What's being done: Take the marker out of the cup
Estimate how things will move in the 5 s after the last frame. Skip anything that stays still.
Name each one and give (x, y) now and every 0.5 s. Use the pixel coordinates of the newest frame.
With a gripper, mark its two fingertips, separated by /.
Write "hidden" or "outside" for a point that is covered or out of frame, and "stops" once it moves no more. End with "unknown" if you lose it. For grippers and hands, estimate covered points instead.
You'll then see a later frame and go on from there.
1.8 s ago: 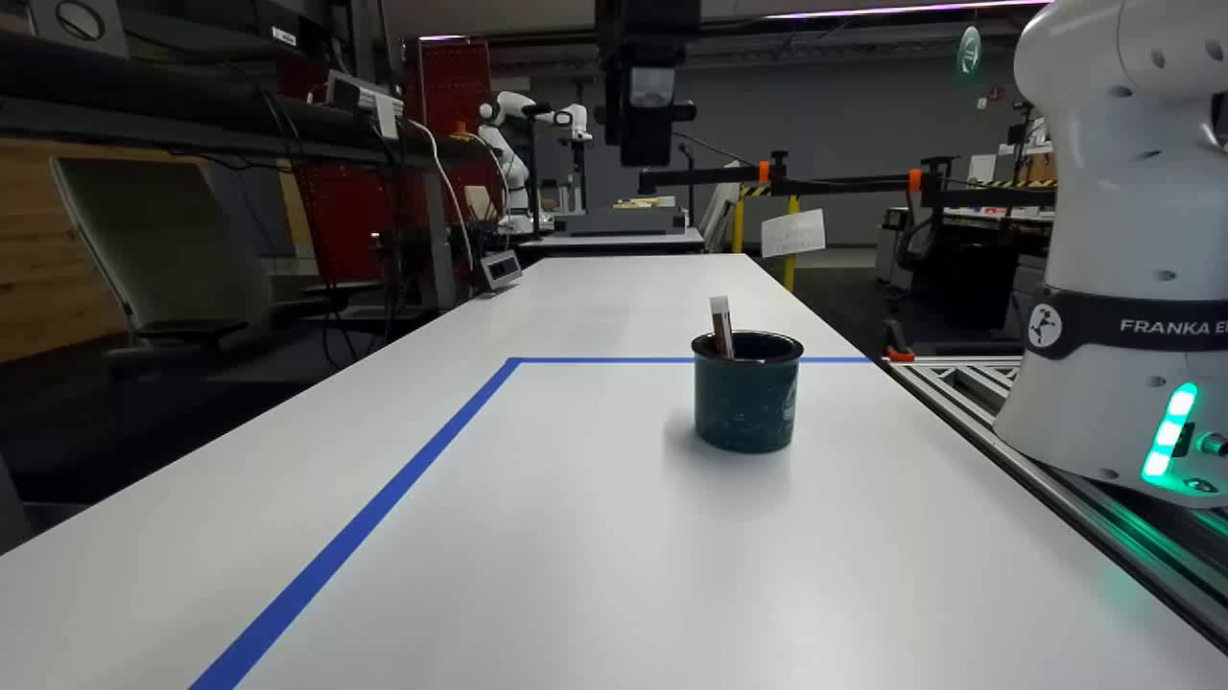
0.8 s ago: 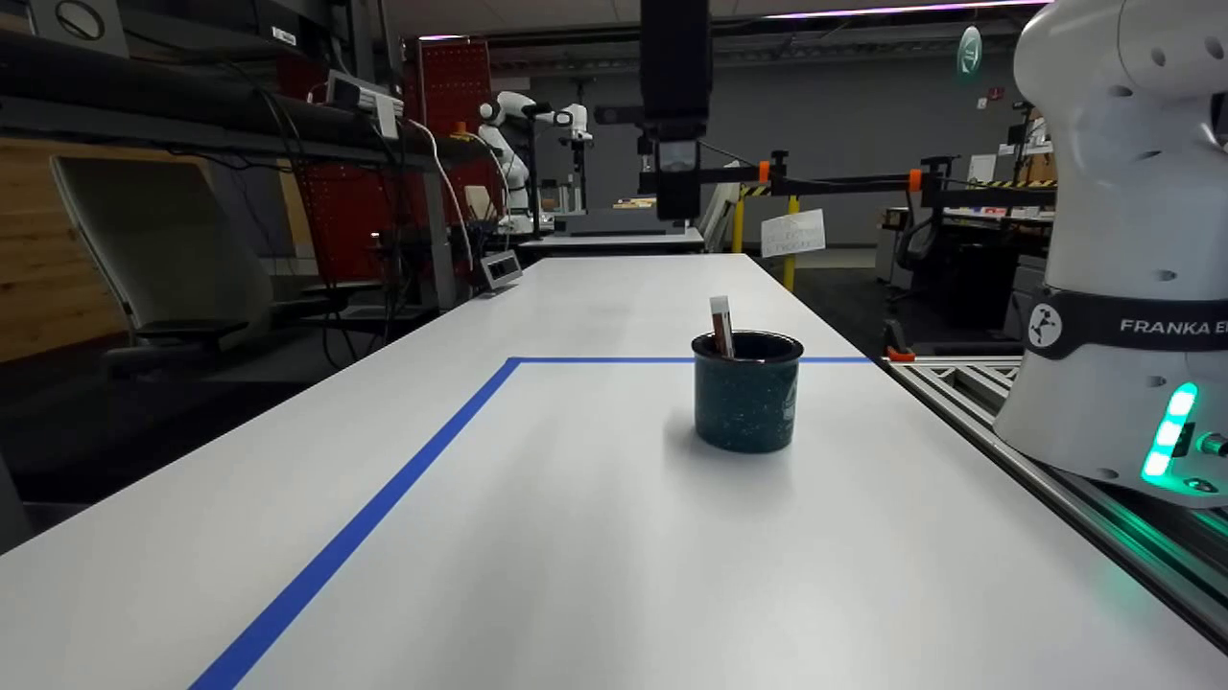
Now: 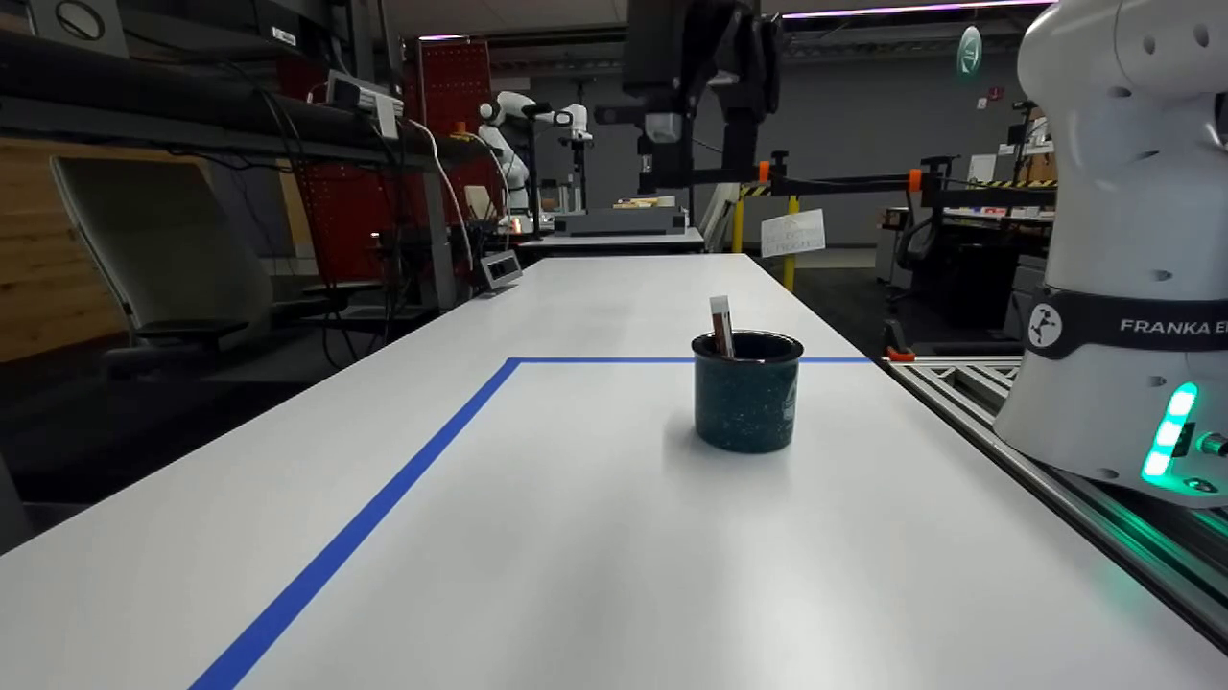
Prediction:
gripper: (733, 183)/(674, 191) (719, 183)/(639, 192) (715, 225)/(628, 239) (732, 272)/(646, 294) (732, 272)/(648, 296) (755, 266)/(672, 296) (754, 260)/(673, 289) (754, 268)/(674, 297) (761, 281)/(683, 313) (758, 290)/(683, 322) (735, 313)/(699, 328)

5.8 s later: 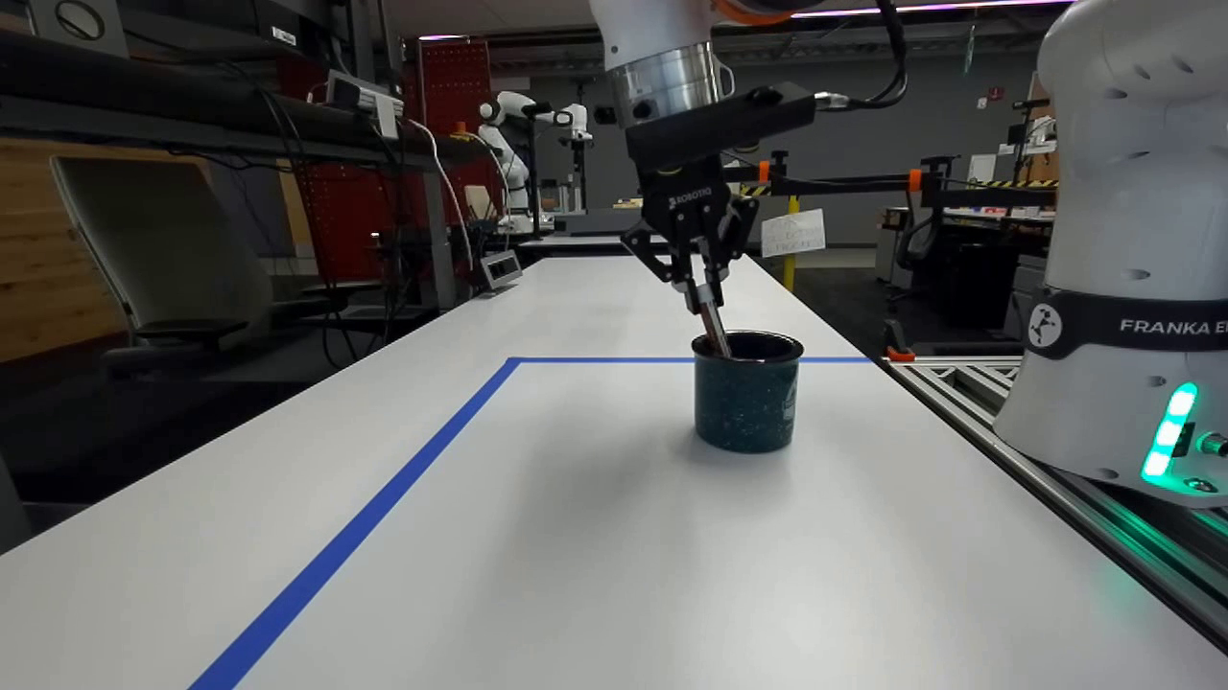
marker with red cap: (723, 349) (723, 302) (723, 255) (677, 255) (640, 290) (626, 348) (643, 391) (645, 402) (646, 409) (614, 415) (561, 420)
gripper: (713, 304)/(695, 310) (713, 262)/(694, 265) (732, 237)/(713, 238) (694, 231)/(676, 229) (639, 260)/(620, 256) (640, 318)/(620, 314) (658, 366)/(639, 365) (654, 378)/(636, 378) (653, 382)/(636, 385) (658, 358)/(607, 373) (647, 319)/(583, 336)

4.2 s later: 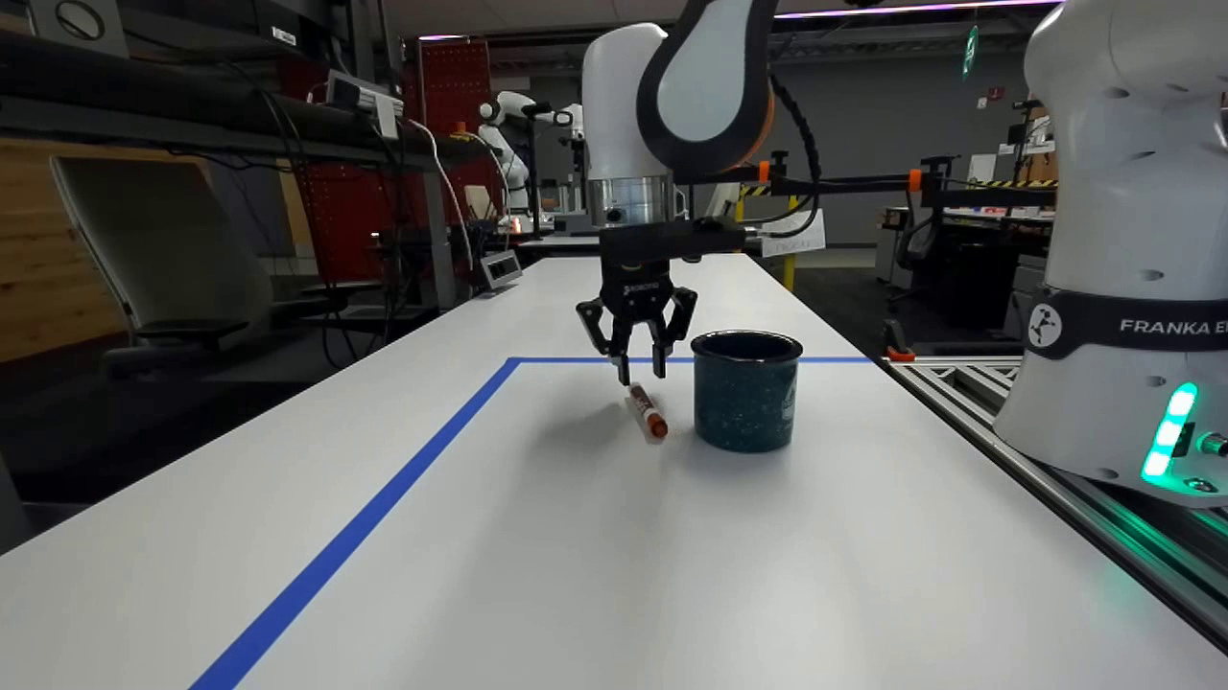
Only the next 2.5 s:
marker with red cap: (647, 412) (592, 417) (540, 423) (489, 428) (447, 433) (410, 438)
gripper: (657, 377)/(627, 383) (654, 338)/(590, 356) (648, 310)/(586, 329) (634, 279)/(589, 299) (651, 250)/(622, 269) (658, 245)/(632, 264)

